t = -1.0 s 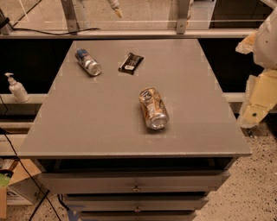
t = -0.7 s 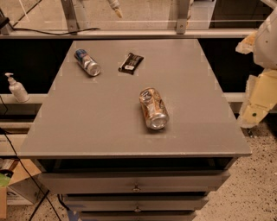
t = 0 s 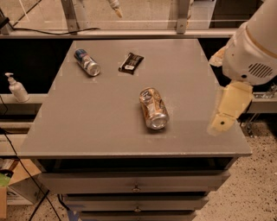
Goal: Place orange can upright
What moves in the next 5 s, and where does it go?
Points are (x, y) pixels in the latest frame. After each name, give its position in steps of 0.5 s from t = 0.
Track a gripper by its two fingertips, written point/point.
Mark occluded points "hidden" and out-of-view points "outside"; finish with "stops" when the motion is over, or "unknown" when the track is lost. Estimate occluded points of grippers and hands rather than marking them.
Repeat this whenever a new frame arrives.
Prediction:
orange can: (154, 108) (154, 108) (154, 108) (154, 108) (154, 108) (154, 108) (154, 108) (153, 108) (153, 107) (154, 105) (156, 101)
robot gripper: (212, 132)/(210, 62) (210, 131)/(210, 62) (192, 126)/(196, 60) (174, 123)/(181, 61) (166, 123)/(178, 66) (158, 122)/(175, 71) (149, 118)/(169, 74) (139, 113)/(161, 77) (129, 108)/(153, 80) (133, 103)/(148, 86) (136, 96)/(148, 84)

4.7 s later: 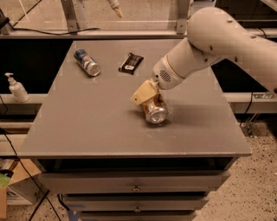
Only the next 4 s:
orange can: (154, 104) (157, 100) (160, 96) (156, 80) (143, 68) (148, 68) (153, 68) stops
robot gripper: (134, 101)/(147, 88) (137, 94)/(148, 83) (140, 87)/(149, 78) (146, 62)/(151, 56) (156, 39)/(155, 35) (158, 37)/(156, 32) (159, 35)/(158, 29) (155, 44)/(163, 18) (150, 53)/(169, 7)

